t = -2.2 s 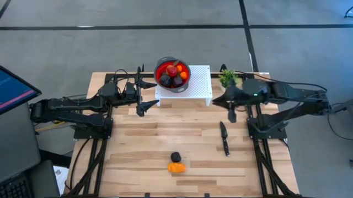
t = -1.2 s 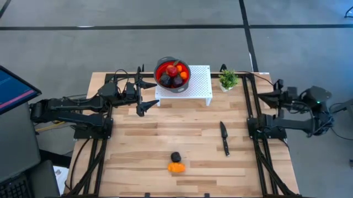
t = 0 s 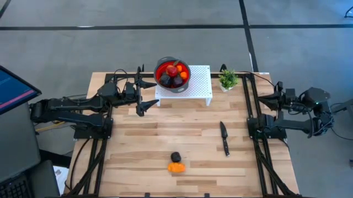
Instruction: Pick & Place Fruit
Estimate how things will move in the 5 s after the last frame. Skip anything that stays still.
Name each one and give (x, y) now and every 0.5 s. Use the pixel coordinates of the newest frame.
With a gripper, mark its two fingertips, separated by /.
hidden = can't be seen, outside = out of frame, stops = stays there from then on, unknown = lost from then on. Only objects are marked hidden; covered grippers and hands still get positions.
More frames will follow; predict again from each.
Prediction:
robot's left gripper: (157, 84)/(159, 100) (150, 76)/(150, 91) (150, 74)/(149, 88) (166, 91)/(164, 108) (175, 116)/(172, 134) (182, 129)/(177, 146) (186, 135)/(179, 151) (185, 135)/(178, 151) (187, 144)/(178, 157) (184, 152)/(173, 160) (183, 153)/(172, 160)

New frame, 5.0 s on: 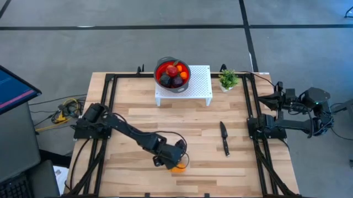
dark avocado: hidden (176, 157) (176, 157) (176, 157) (177, 155) (185, 109) (164, 60) (162, 63) (161, 65) (161, 68) (161, 69)
robot's left gripper: (183, 153)/(172, 160) (181, 153)/(170, 159) (181, 156)/(171, 162) (180, 156)/(172, 160) (182, 151)/(176, 156) (188, 105)/(189, 116) (164, 56)/(171, 64) (163, 58)/(169, 63) (160, 63)/(167, 68) (158, 63)/(165, 69) (157, 56)/(167, 63)

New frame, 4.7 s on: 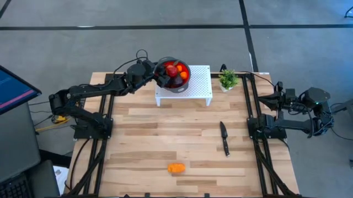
robot's left gripper: (158, 63)/(166, 69) (155, 55)/(164, 62) (166, 78)/(171, 90) (170, 105)/(170, 120) (170, 106)/(170, 120) (170, 106)/(170, 120) (172, 112)/(172, 127) (181, 139)/(178, 153) (183, 155)/(180, 169) (177, 158)/(175, 171) (176, 161)/(174, 172)

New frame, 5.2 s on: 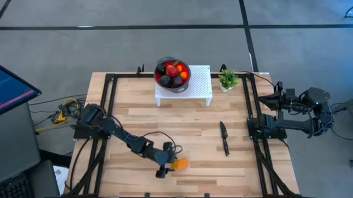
orange bell pepper: (180, 164) (181, 164) (183, 163) (185, 155) (192, 117) (186, 94) (179, 71) (178, 67) (179, 72) (183, 74) (184, 74)
robot's left gripper: (177, 159)/(175, 170) (180, 157)/(177, 168) (181, 159)/(179, 166) (183, 156)/(181, 164) (187, 106)/(189, 115) (171, 70)/(175, 77) (172, 64)/(177, 71) (174, 66)/(179, 72) (174, 72)/(179, 79) (173, 71)/(179, 79) (169, 66)/(177, 76)

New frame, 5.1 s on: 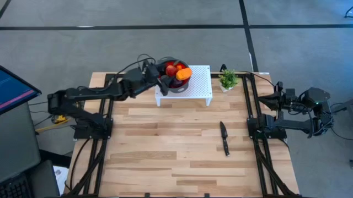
robot's left gripper: (168, 65)/(175, 75) (167, 92)/(169, 104) (149, 112)/(149, 112) (143, 114)/(143, 114) (143, 117)/(143, 117) (142, 114)/(142, 114) stops
robot's right gripper: (257, 98)/(257, 98) (257, 98)/(257, 98) (257, 98)/(257, 98) (257, 98)/(257, 98) (257, 98)/(257, 98) (257, 98)/(257, 97) (272, 86)/(272, 85) (256, 75)/(256, 75) (216, 107)/(216, 107) (222, 131)/(223, 131) (228, 141)/(230, 140)

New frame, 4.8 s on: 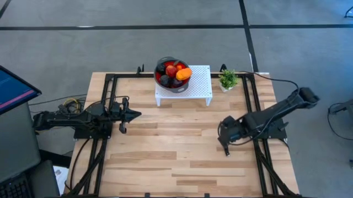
black knife: (224, 139) (224, 139) (224, 139) (223, 139) (220, 139) (215, 132) (210, 111) (205, 90) (199, 79) stops
robot's right gripper: (228, 137)/(228, 137) (225, 145)/(230, 142) (220, 147)/(226, 143) (222, 147)/(226, 145) (222, 147)/(225, 145) (216, 142)/(219, 140) (207, 120)/(209, 118) (206, 97)/(208, 96) (199, 86)/(201, 86) stops

